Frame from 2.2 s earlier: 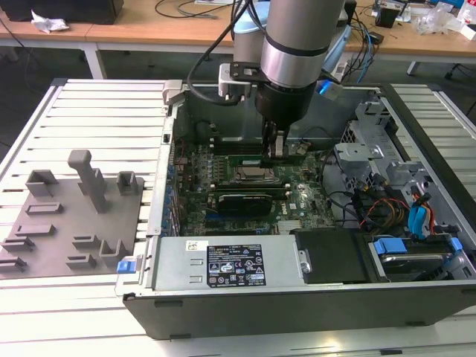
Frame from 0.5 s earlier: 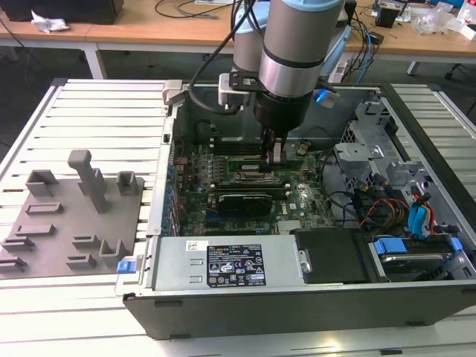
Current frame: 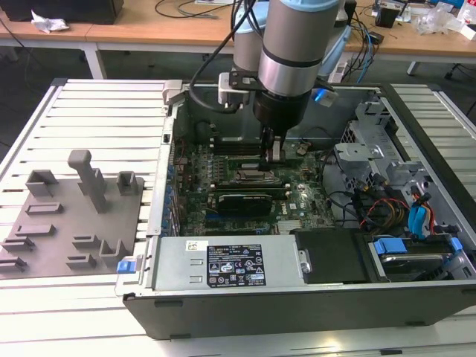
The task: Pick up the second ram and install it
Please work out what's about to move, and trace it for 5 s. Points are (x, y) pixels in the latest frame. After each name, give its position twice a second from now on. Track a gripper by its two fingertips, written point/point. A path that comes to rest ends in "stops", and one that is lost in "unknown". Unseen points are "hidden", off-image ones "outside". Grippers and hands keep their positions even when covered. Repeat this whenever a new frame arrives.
green RAM stick: (263, 164) (263, 160) (263, 159) (261, 162) (259, 165) (257, 170) (256, 174) (255, 177) (254, 179) stops
gripper: (264, 168)/(264, 170) (262, 164)/(262, 165) (262, 165)/(262, 167) (261, 167)/(262, 169) (258, 170)/(258, 172) (256, 176)/(256, 178) (255, 180)/(255, 182) (255, 182)/(255, 184) (255, 184)/(255, 186) (252, 186)/(252, 187) (251, 186)/(251, 188)

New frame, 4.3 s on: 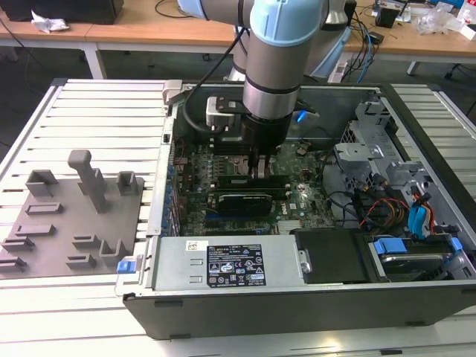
gripper: (253, 186)/(253, 187) (252, 185)/(252, 187) (251, 186)/(251, 188) (251, 187)/(251, 188) (251, 188)/(251, 189) (252, 188)/(252, 189) (252, 188)/(252, 190) (252, 186)/(252, 190) (253, 177)/(253, 179) (254, 172)/(254, 173) (254, 172)/(255, 172)

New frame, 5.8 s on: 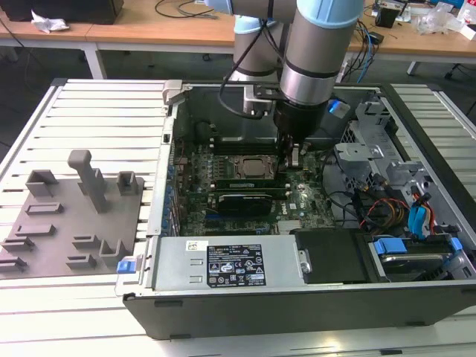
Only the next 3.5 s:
gripper: (279, 179)/(279, 179) (279, 183)/(279, 183) (273, 179)/(273, 180) (259, 180)/(259, 180) (232, 182)/(232, 182) (228, 184)/(228, 184) (228, 183)/(228, 183) (243, 181)/(243, 181)

